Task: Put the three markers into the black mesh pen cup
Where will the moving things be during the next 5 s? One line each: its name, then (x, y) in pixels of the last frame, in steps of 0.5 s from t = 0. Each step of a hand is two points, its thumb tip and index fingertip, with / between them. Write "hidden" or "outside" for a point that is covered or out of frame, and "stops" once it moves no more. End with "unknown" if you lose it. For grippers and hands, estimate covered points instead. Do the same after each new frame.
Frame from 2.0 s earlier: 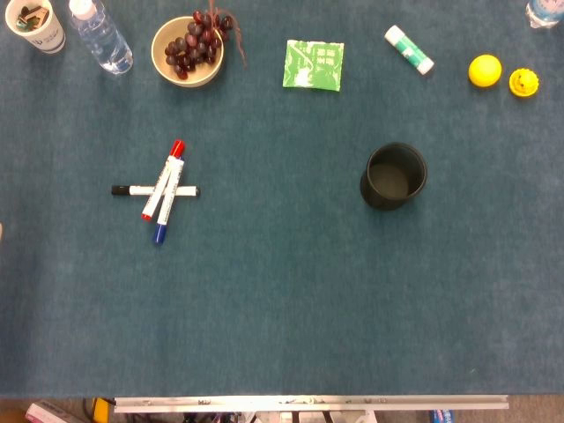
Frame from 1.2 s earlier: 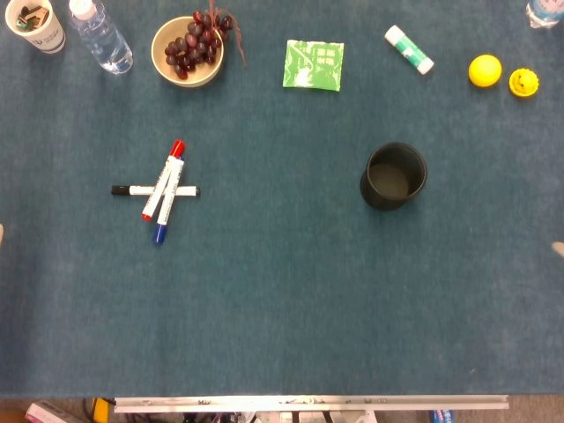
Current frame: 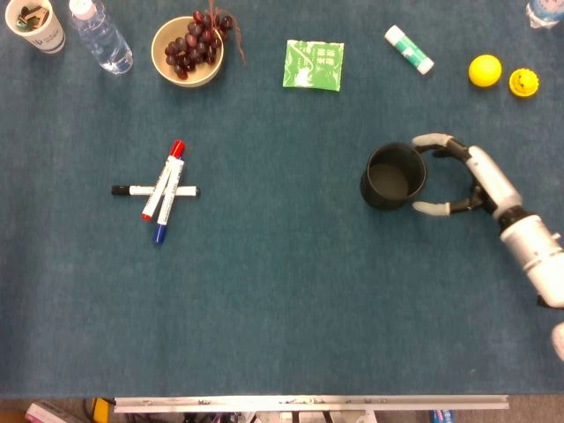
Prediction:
black mesh pen cup: (393, 176) (383, 174) (375, 168) (410, 145) (485, 114) (517, 118) (526, 122) (532, 122) (534, 122) (541, 120) (549, 120)
blue-capped marker: (169, 200) (169, 200) (169, 200) (169, 200) (169, 200) (169, 200) (169, 200) (169, 200) (169, 200) (172, 201) (186, 206)
left robot hand: outside outside outside (20, 211)/(23, 150) (81, 205)/(98, 165) (129, 210)/(145, 187) (146, 217)/(158, 203) (150, 218)/(162, 206) (144, 213)/(160, 198) (159, 214)/(176, 196) (162, 216)/(189, 191)
right robot hand: (413, 205)/(412, 141) (380, 203)/(375, 137) (366, 195)/(370, 134) (400, 176)/(396, 111) (470, 151)/(471, 75) (503, 154)/(508, 78) (512, 158)/(519, 82) (519, 158)/(527, 82) (521, 158)/(529, 81) (529, 156)/(537, 79) (539, 155)/(547, 79)

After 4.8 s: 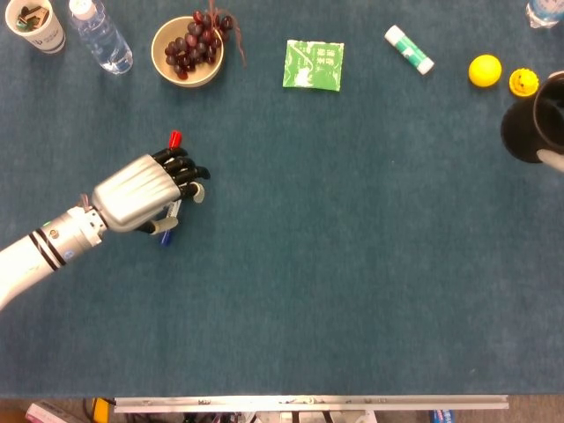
black mesh pen cup: (548, 119) (550, 121) (552, 121) (553, 120) (554, 119) (556, 119) (559, 119) (560, 120) (562, 122) (562, 123) (555, 124)
red-capped marker: (167, 173) (167, 173) (167, 173) (167, 173) (172, 172) (175, 172) (175, 171) (177, 171) (178, 170) (177, 170) (187, 172)
blue-capped marker: (176, 203) (202, 211) (210, 214) (216, 217) stops
left robot hand: (176, 220)/(196, 201) (141, 211)/(177, 176) (147, 212)/(173, 186) (154, 212)/(171, 194) (165, 212)/(179, 198) (169, 213)/(183, 200) (167, 211)/(180, 198) (175, 211)/(184, 201) (179, 210)/(186, 200) (182, 209)/(188, 199) (188, 204)/(191, 192)
right robot hand: (538, 154)/(546, 78) (540, 155)/(548, 79) (542, 156)/(550, 80) (544, 155)/(552, 80) (544, 154)/(552, 78) (547, 154)/(556, 78) (551, 153)/(560, 78) (553, 154)/(562, 78) (558, 153)/(562, 79) (562, 153)/(562, 81) (548, 156)/(553, 83)

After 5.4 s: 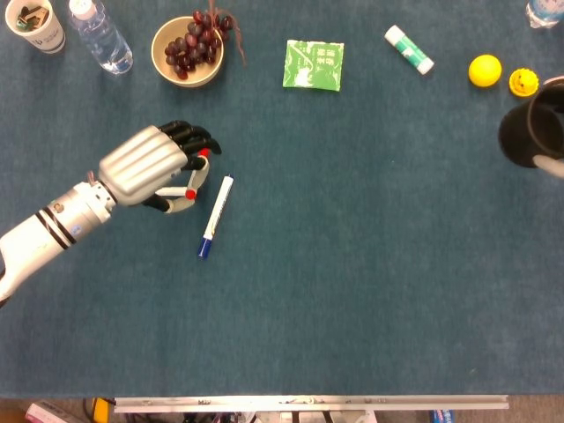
black mesh pen cup: (546, 124) (484, 133) (405, 145) (329, 157) (280, 160) (249, 157) (237, 155) (288, 124) (365, 88) (404, 89) (417, 94)
red-capped marker: (197, 174) (190, 152) (183, 140) (180, 132) (190, 137) (210, 154) (225, 166) (285, 137) (359, 98) (394, 98) (407, 102)
left robot hand: (193, 200)/(194, 185) (187, 178)/(184, 165) (179, 164)/(175, 147) (175, 153)/(169, 133) (185, 154)/(178, 134) (205, 171)/(201, 151) (217, 176)/(238, 126) (176, 173)/(196, 129) (141, 174)/(151, 145) (164, 190)/(174, 165) (177, 196)/(186, 174)
right robot hand: (534, 160)/(542, 85) (469, 168)/(469, 95) (394, 180)/(386, 110) (322, 190)/(309, 124) (276, 191)/(266, 125) (247, 188)/(239, 120) (236, 186)/(230, 118) (282, 157)/(280, 85) (354, 122)/(356, 46) (390, 124)/(396, 45) (404, 129)/(411, 50)

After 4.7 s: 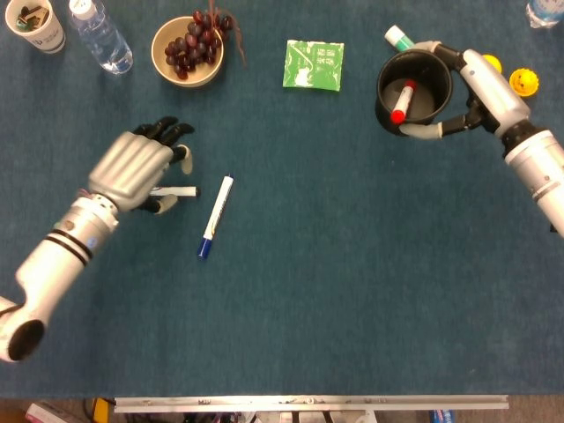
black mesh pen cup: (414, 93) (420, 94) (420, 96) (424, 95) (427, 94) (422, 99) (391, 116) (333, 150) (280, 173) (248, 172) (229, 172)
red-capped marker: (404, 101) (410, 103) (410, 103) (414, 101) (418, 101) (412, 105) (382, 122) (326, 157) (275, 179) (246, 178) (232, 177)
black-capped marker: (156, 190) (156, 190) (156, 190) (156, 190) (158, 190) (156, 180) (146, 156) (157, 136) (163, 120) (184, 120) (209, 129)
left robot hand: (175, 197)/(187, 172) (178, 195)/(186, 175) (176, 201)/(183, 183) (178, 201)/(183, 186) (179, 202)/(184, 188) (181, 191)/(183, 178) (170, 162)/(169, 146) (169, 136)/(166, 118) (170, 114)/(161, 91) (188, 112)/(178, 89) (214, 121)/(205, 98)
right robot hand: (400, 128)/(407, 48) (406, 130)/(414, 51) (406, 130)/(414, 52) (410, 129)/(418, 51) (414, 129)/(421, 50) (409, 133)/(416, 55) (380, 149)/(381, 75) (326, 183)/(320, 112) (276, 204)/(269, 135) (245, 202)/(239, 134) (226, 201)/(221, 133)

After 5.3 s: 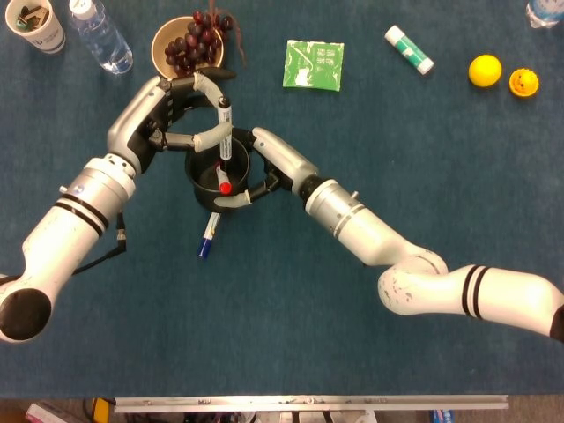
black mesh pen cup: (218, 173) (236, 162) (285, 139) (354, 110) (388, 98) (399, 99) (401, 100) (403, 99) (405, 98) (406, 97) (409, 95)
red-capped marker: (223, 177) (230, 165) (269, 141) (338, 113) (372, 102) (383, 104) (385, 106) (387, 105) (389, 103) (390, 103) (394, 100)
black-capped marker: (225, 134) (237, 137) (281, 126) (351, 97) (387, 83) (398, 84) (401, 85) (403, 84) (405, 83) (406, 82) (409, 80)
blue-capped marker: (216, 217) (216, 217) (216, 217) (216, 217) (216, 217) (216, 217) (216, 217) (216, 217) (211, 218) (191, 220) (189, 217)
left robot hand: (230, 127)/(221, 104) (214, 134)/(214, 96) (181, 146)/(188, 97) (164, 171)/(172, 133) (195, 202)/(204, 170) (226, 216)/(236, 182) (231, 213)/(243, 160) (226, 221)/(240, 167) (214, 229)/(231, 173) (193, 231)/(211, 176) (187, 221)/(200, 180)
right robot hand: (215, 201)/(210, 133) (233, 191)/(228, 122) (280, 170)/(278, 98) (345, 144)/(348, 67) (377, 132)/(384, 53) (386, 133)/(395, 55) (389, 135)/(397, 56) (391, 134)/(400, 55) (393, 132)/(403, 53) (393, 133)/(404, 52) (396, 130)/(408, 50)

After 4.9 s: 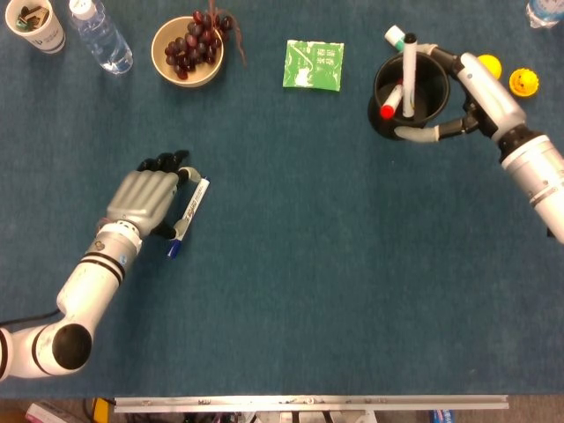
black mesh pen cup: (409, 95) (411, 96) (418, 93) (422, 91) (425, 90) (428, 88) stops
red-capped marker: (393, 100) (396, 100) (404, 96) (408, 94) (411, 93) (417, 91) (416, 91) (414, 94) (414, 94) (416, 93) (418, 91)
black-capped marker: (409, 80) (411, 80) (420, 77) (424, 75) (427, 74) (433, 71) (431, 72) (430, 73) (430, 75) (432, 73) (434, 71)
blue-capped marker: (189, 217) (191, 218) (196, 222) (200, 226) (199, 235) (196, 251) (196, 251) (196, 251) (196, 251) (196, 251) (191, 247)
left robot hand: (185, 222)/(199, 180) (193, 216)/(204, 182) (198, 217)/(211, 184) (208, 213)/(211, 185) (222, 216)/(214, 194) (227, 235)/(224, 215) (214, 238)/(226, 212) (215, 246)/(228, 209) (217, 251)/(235, 189) (215, 250)/(236, 189) (198, 252)/(222, 193)
right robot hand: (396, 130)/(407, 50) (398, 130)/(410, 51) (405, 128)/(419, 48) (409, 126)/(423, 46) (411, 125)/(426, 45) (415, 123)/(432, 42) (414, 124)/(431, 43) (412, 125)/(429, 44) (413, 126)/(430, 45) (414, 125)/(432, 44) (416, 123)/(434, 42)

